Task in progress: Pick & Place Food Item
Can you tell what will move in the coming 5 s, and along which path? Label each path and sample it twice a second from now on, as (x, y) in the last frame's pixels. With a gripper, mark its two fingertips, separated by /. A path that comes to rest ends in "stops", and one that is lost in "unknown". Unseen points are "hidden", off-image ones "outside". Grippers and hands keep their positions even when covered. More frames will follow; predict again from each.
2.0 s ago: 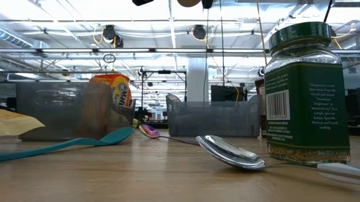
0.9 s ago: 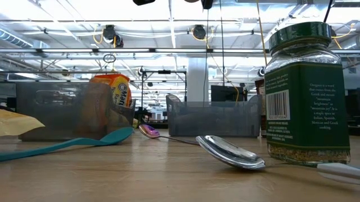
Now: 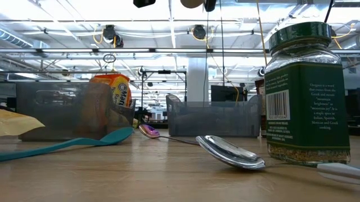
spice bottle with purple label: (191, 0) (191, 0) (189, 0) (189, 0) (192, 0) (196, 0) (199, 0) (202, 0) hidden hidden hidden

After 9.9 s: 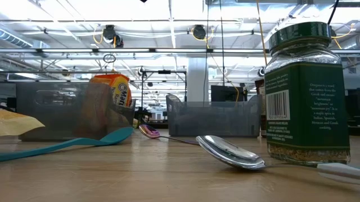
spice bottle with purple label: hidden hidden hidden hidden hidden (190, 8) (192, 39) (191, 65) (194, 83) (192, 93) (187, 99)
robot's left gripper: outside outside outside outside outside outside outside (132, 1)/outside (134, 5)/outside (134, 9)/outside (134, 10)/outside
robot's right gripper: outside outside outside outside outside outside (188, 22)/(193, 35) (184, 43)/(190, 54) (184, 60)/(190, 66) (187, 72)/(193, 79) (179, 79)/(187, 84)

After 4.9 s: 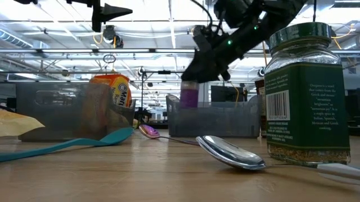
spice bottle with purple label: (188, 98) (179, 104) (180, 108) (180, 110) stops
robot's right gripper: (183, 77)/(190, 83) (173, 85)/(180, 90) (173, 92)/(181, 96) (173, 91)/(180, 95) (173, 92)/(181, 95) (173, 92)/(181, 96) (172, 90)/(180, 94) (171, 90)/(181, 94) (171, 90)/(180, 94) (172, 74)/(181, 79) (165, 6)/(169, 24)

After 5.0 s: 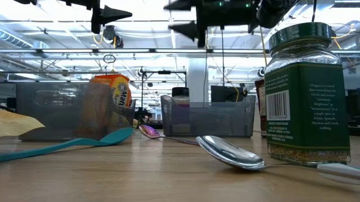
robot's left gripper: (133, 13)/outside (132, 5)/outside (133, 1)/outside (133, 3)/outside (132, 6)/outside (132, 12)/outside (132, 12)/outside (132, 12)/outside (132, 12)/outside (131, 15)/outside outside
robot's right gripper: (165, 6)/(169, 24) outside/(169, 15) outside/(169, 15) outside/(169, 16) outside/(169, 16) outside/(169, 16) outside/(169, 16) outside/(169, 16) outside/(169, 13) outside outside

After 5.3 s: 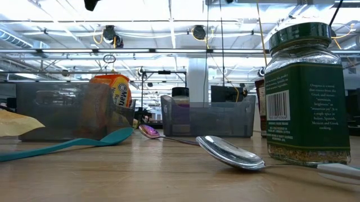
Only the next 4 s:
brown food packet: (271, 108) (271, 108) (271, 108) (271, 108) (271, 108) (271, 108) (271, 108) (271, 106) (276, 88)
robot's left gripper: outside outside outside (124, 1)/outside (124, 1)/outside (124, 1)/outside (126, 4)/outside (137, 11)/outside (144, 4)/outside
robot's right gripper: outside outside (192, 4)/(201, 20) (238, 42)/(251, 50) (263, 62)/(278, 68) (277, 83)/(293, 86) (281, 84)/(289, 86) (285, 85)/(286, 85) (300, 55)/(300, 55)

